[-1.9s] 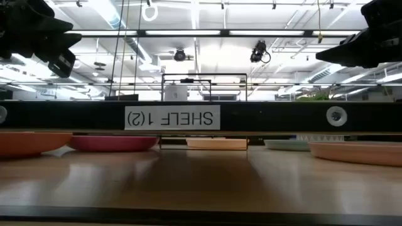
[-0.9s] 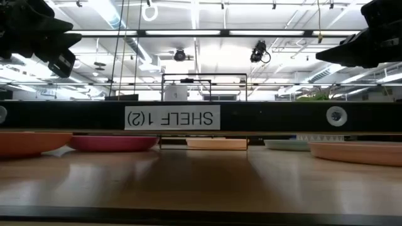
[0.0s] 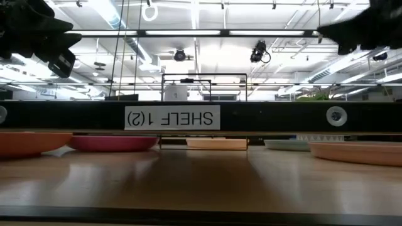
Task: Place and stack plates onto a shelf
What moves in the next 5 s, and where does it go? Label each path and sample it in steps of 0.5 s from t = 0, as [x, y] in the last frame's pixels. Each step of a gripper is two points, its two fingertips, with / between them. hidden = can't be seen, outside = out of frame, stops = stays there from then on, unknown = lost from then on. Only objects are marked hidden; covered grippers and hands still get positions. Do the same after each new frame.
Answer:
pale green plate: [293, 144] [293, 144] [293, 144] [293, 144] [289, 144] [279, 125] [265, 93] [251, 61] [236, 36] [223, 65] [212, 88]
robot's right gripper: [318, 28]/[317, 28] [301, 58]/[302, 58] [294, 105]/[296, 106] [294, 139]/[295, 137] [293, 151]/[293, 150] [288, 140]/[288, 140] [273, 98]/[273, 98] [255, 55]/[255, 55] [266, 34]/[265, 34] [266, 41]/[266, 41] [242, 108]/[241, 108]

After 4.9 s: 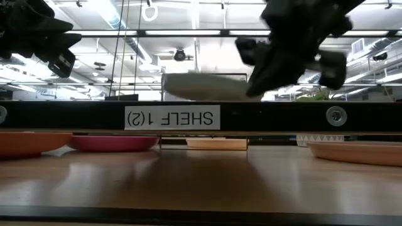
peach plate: [217, 144] [217, 144] [217, 144] [217, 144] [217, 144] [217, 144] [217, 144] [217, 144] [219, 144] [230, 142] [235, 104]
robot's right gripper: [246, 96]/[245, 96] [232, 118]/[230, 117] [233, 119]/[228, 116] [254, 101]/[249, 98] [266, 93]/[264, 91] [257, 103]/[258, 103] [239, 124]/[242, 126] [237, 137]/[241, 137] [240, 145]/[243, 145] [243, 143]/[243, 143] [245, 104]/[245, 104]

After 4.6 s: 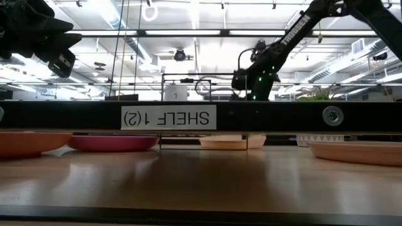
peach plate: [232, 142] [236, 95] [233, 45] [239, 14] [236, 32] [221, 68] [206, 76] [197, 93] [192, 106] hidden hidden
robot's right gripper: [244, 139]/[244, 139] [246, 93]/[246, 93] [248, 43]/[248, 43] [235, 28]/[235, 28] [255, 68]/[255, 68] [257, 79]/[257, 79] [246, 96]/[247, 96] [241, 98]/[242, 99] [235, 89]/[242, 93] [267, 76]/[271, 80] [321, 110]/[319, 112]

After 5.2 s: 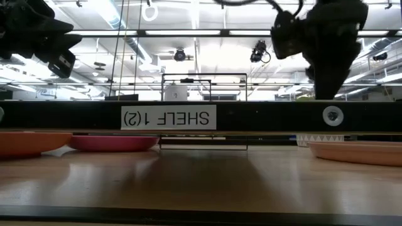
salmon plate: [366, 153] [361, 148] [356, 143] [335, 129] [245, 74] [214, 83] [198, 108] [198, 108] [198, 108] hidden hidden
robot's right gripper: [321, 107]/[321, 112] [359, 139]/[359, 140] [378, 164]/[375, 162] [369, 112]/[369, 112] [286, 64]/[286, 64] [237, 96]/[236, 96] [225, 106]/[221, 104] [227, 101]/[222, 97] [223, 94]/[218, 90] [218, 102]/[214, 98] [273, 84]/[267, 85]

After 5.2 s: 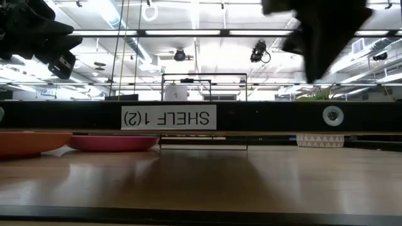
beige plate: hidden hidden hidden hidden hidden hidden [200, 49] [189, 80] [190, 95] [196, 99] [199, 105]
robot's right gripper: [319, 79]/[312, 83] outside outside outside outside [344, 71]/[343, 71] [228, 50]/[227, 50] [210, 101]/[210, 101] [224, 106]/[223, 106] [228, 107]/[226, 106] [218, 82]/[215, 83]

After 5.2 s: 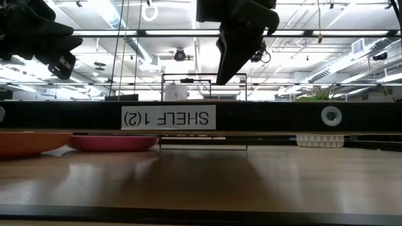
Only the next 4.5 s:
robot's left gripper: [79, 38]/[71, 30] [79, 38]/[71, 29] [79, 36]/[71, 27] [91, 38]/[86, 30] [110, 85]/[110, 81] [108, 107]/[108, 105] [116, 112]/[113, 109] [109, 131]/[104, 130] [104, 144]/[100, 146] [100, 122]/[100, 122]
robot's right gripper: [222, 84]/[220, 84] [223, 83]/[222, 84] [228, 81]/[226, 81] [258, 67]/[256, 66] [257, 41]/[256, 44] [266, 67]/[266, 69] [285, 58]/[280, 60] [282, 34]/[278, 38] [284, 41]/[280, 45] [279, 70]/[277, 74]

